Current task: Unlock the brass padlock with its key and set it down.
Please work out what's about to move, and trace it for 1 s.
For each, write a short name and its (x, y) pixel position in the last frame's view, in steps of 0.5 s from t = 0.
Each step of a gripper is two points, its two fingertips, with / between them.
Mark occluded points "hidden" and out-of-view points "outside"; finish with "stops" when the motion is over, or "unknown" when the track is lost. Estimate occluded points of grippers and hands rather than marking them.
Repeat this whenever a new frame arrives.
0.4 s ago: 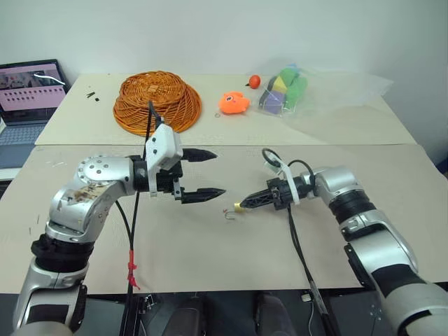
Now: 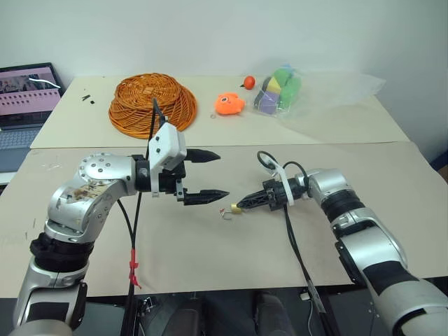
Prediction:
left gripper: (221, 158)/(230, 193) (225, 161)/(234, 197) (215, 166)/(223, 198)
right gripper: (237, 206)/(239, 203) (263, 201)/(269, 190) (276, 216)/(277, 185)

